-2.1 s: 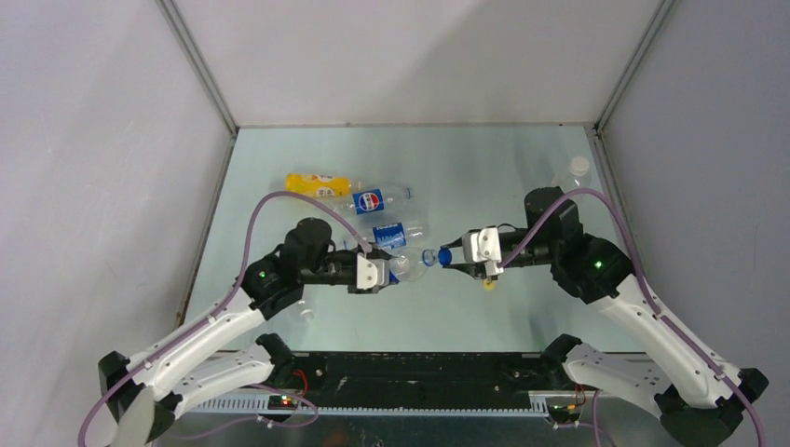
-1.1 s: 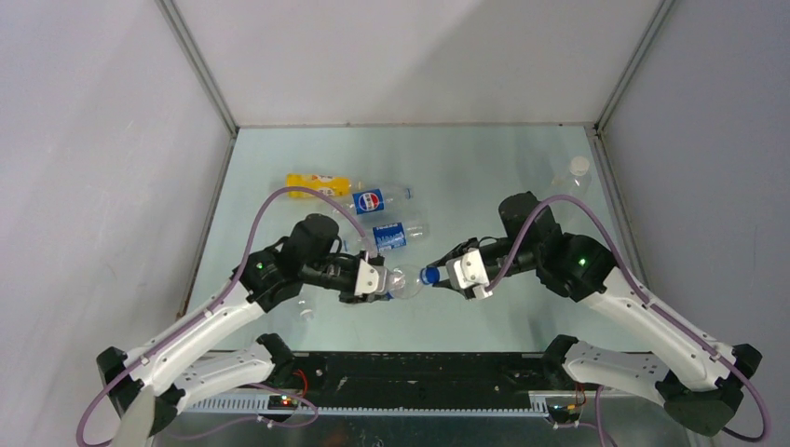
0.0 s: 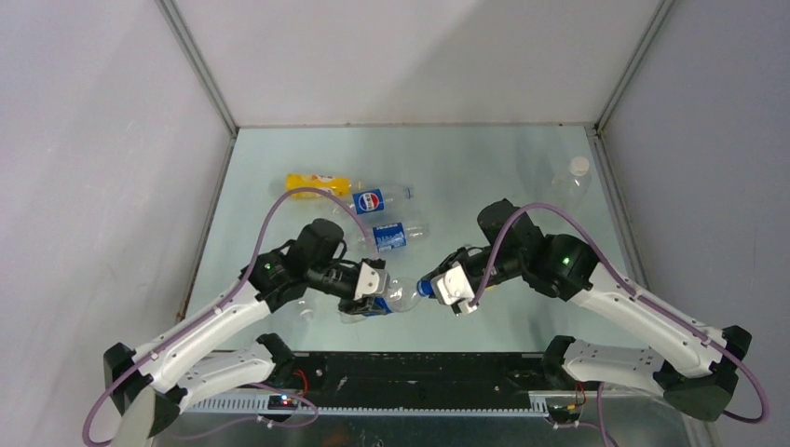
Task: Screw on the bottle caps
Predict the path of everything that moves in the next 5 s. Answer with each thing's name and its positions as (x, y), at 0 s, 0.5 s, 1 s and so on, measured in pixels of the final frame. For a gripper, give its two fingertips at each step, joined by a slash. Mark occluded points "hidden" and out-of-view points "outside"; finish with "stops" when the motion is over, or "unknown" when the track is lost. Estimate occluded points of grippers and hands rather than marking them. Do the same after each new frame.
clear bottle with blue label: (380, 300) (381, 285) (380, 271) (382, 265) (387, 261) (390, 259) (390, 258) (387, 255) (377, 250) (368, 247) (365, 246)
blue bottle cap: (425, 288) (423, 273) (417, 255) (419, 247) (423, 242) (426, 240) (428, 239) (445, 238) hidden (443, 293) (443, 293)
robot's left gripper: (393, 295)/(389, 312) (394, 278)/(394, 295) (392, 264)/(395, 280) (391, 259)/(395, 274) (392, 253)/(398, 268) (393, 250)/(399, 265) (394, 249)/(400, 264) (394, 247)/(400, 262) (374, 247)/(382, 260) (361, 241)/(370, 254) (356, 240)/(365, 253)
robot's right gripper: (426, 294)/(420, 282) (419, 281)/(416, 268) (415, 258)/(419, 247) (415, 245)/(423, 240) (420, 238)/(429, 238) (424, 234)/(433, 234) (426, 231)/(435, 232) (444, 225)/(453, 226) (451, 252)/(461, 251) (440, 287)/(450, 285) (430, 295)/(452, 288)

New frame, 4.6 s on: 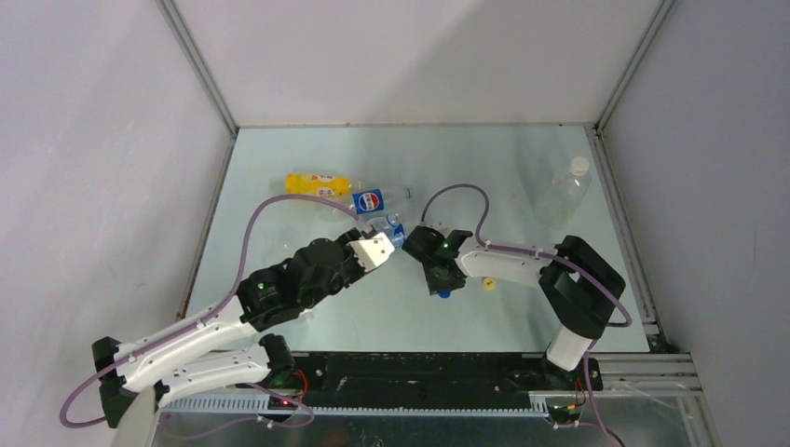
clear bottle with blue label: (365, 246) (365, 246) (363, 246) (361, 247) (359, 249) (358, 254) (369, 269) (376, 280) (375, 283) (376, 285) (378, 289)
blue bottle cap: (443, 293) (443, 293) hidden hidden hidden hidden (441, 275) (433, 272) (427, 275) (424, 278) (420, 281)
robot's left gripper: (359, 240)/(369, 254) (355, 240)/(365, 253) (352, 241)/(362, 254) (349, 243)/(358, 256) (347, 245)/(356, 259) (341, 249)/(348, 263) (370, 267)/(369, 284) (384, 275)/(381, 291) (383, 278)/(381, 294) (385, 279)/(382, 295) (387, 287)/(387, 302)
robot's right gripper: (438, 290)/(449, 287) (431, 292)/(455, 287) (435, 289)/(460, 275) (440, 295)/(448, 278) (441, 299)/(444, 290) (447, 289)/(450, 279) (446, 280)/(447, 267) (433, 277)/(431, 264) (427, 279)/(424, 267) (425, 283)/(422, 271) (423, 287)/(420, 275)

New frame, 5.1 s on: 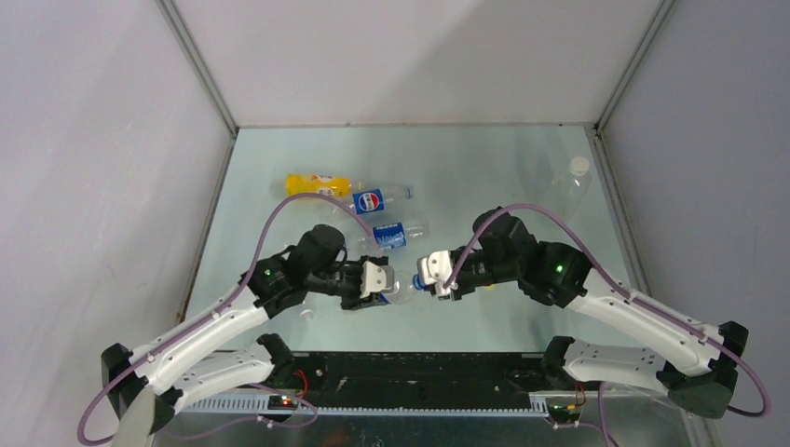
clear bottle with blue label: (378, 290) (378, 278) (380, 271) (389, 263) (391, 261) (390, 263) (391, 271) (401, 284) (401, 287) (399, 287) (392, 270)
blue bottle cap: (420, 282) (416, 268) (415, 257) (421, 251) (422, 247) (421, 248) (425, 254) (436, 270) (437, 274) (435, 274) (429, 256)
robot's left gripper: (388, 287)/(388, 302) (388, 272)/(389, 287) (386, 262)/(390, 276) (390, 254)/(395, 267) (391, 250)/(399, 263) (393, 257)/(400, 270) (402, 267)/(406, 282) (411, 281)/(412, 296) (412, 282)/(412, 297) (410, 283)/(410, 298) (399, 257)/(403, 272)
robot's right gripper: (423, 287)/(420, 275) (416, 274)/(418, 262) (415, 261)/(421, 254) (417, 251)/(426, 251) (406, 243)/(424, 245) (409, 232)/(436, 229) (441, 261)/(449, 228) (445, 278)/(441, 252) (443, 284)/(439, 265) (439, 279)/(437, 266) (428, 254)/(434, 247)

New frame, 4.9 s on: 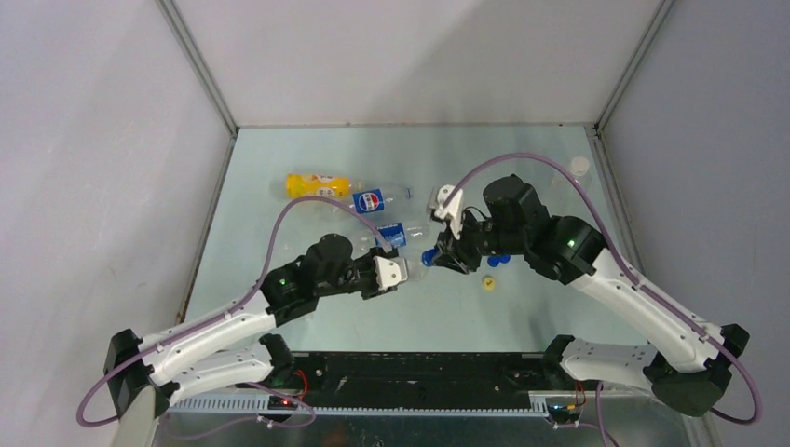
blue bottle cap: (430, 257) (428, 253) (428, 254) (434, 274) (431, 267) (425, 252) (427, 247) (437, 267) (440, 278) (435, 267) (430, 250)
robot's left gripper: (403, 265)/(405, 280) (393, 245)/(398, 259) (402, 260)/(403, 275) (407, 275)/(406, 290) (406, 276)/(405, 291) (392, 254)/(396, 268) (394, 245)/(399, 259) (410, 268)/(410, 284) (411, 278)/(409, 293) (410, 280)/(408, 295) (399, 256)/(402, 271)
robot's right gripper: (431, 260)/(434, 250) (424, 241)/(435, 236) (446, 274)/(449, 241) (445, 285)/(438, 261) (438, 281)/(435, 269) (425, 253)/(432, 249) (433, 241)/(448, 223) (449, 282)/(445, 249) (445, 285)/(439, 263) (443, 287)/(438, 274) (428, 255)/(434, 246)

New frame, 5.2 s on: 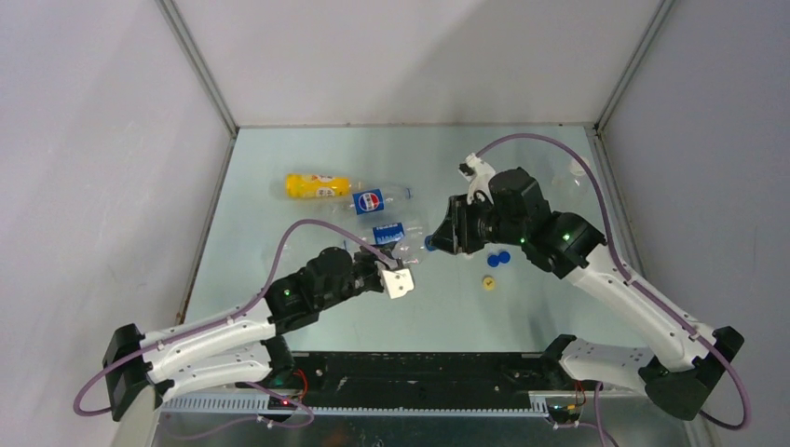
clear bottle with blue label: (397, 257) (396, 257) (405, 273) (404, 278) (399, 270) (395, 252) (397, 264) (403, 278) (401, 277) (398, 264) (398, 253)
blue bottle cap: (431, 243) (431, 244) (444, 267) (442, 272) (436, 260) (429, 241) (431, 253) (442, 274) (439, 273) (432, 257) (427, 240)
robot's left gripper: (398, 246)/(402, 260) (397, 249)/(400, 264) (411, 270)/(410, 285) (413, 277)/(411, 292) (406, 263)/(407, 278) (393, 237)/(399, 249) (401, 254)/(402, 268) (411, 277)/(410, 292) (411, 280)/(409, 295) (403, 255)/(406, 270) (397, 240)/(405, 252)
robot's right gripper: (431, 240)/(439, 237) (440, 240)/(452, 221) (450, 282)/(445, 254) (447, 285)/(442, 267) (434, 267)/(436, 255) (425, 240)/(433, 236) (445, 272)/(446, 244) (446, 286)/(440, 263) (442, 278)/(441, 275) (431, 257)/(434, 251) (426, 234)/(440, 229)

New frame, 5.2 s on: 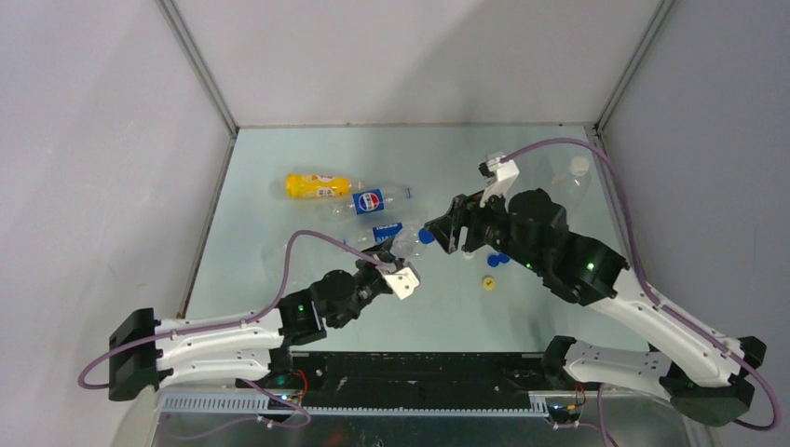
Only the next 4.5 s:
clear bottle with blue label: (399, 251) (406, 254) (411, 254) (449, 233) (516, 192) (529, 188) stops
blue bottle cap: (426, 235) (427, 230) (433, 226) (439, 222) hidden hidden hidden hidden hidden (537, 157)
robot's left gripper: (396, 240)/(405, 252) (408, 246)/(417, 258) (414, 248)/(422, 260) (397, 232)/(424, 263) (374, 249)/(404, 272) (362, 259)/(393, 278) (361, 258)/(392, 277) (355, 255)/(388, 272) (352, 254)/(386, 270) (343, 236)/(380, 246)
robot's right gripper: (427, 224)/(450, 213) (421, 231)/(443, 212) (420, 228)/(427, 221) (451, 202)/(461, 195) (529, 156)/(540, 155) (536, 155)/(547, 154) (531, 156)/(542, 155) (526, 158)/(547, 157) (525, 158)/(565, 156) (534, 174)/(577, 168)

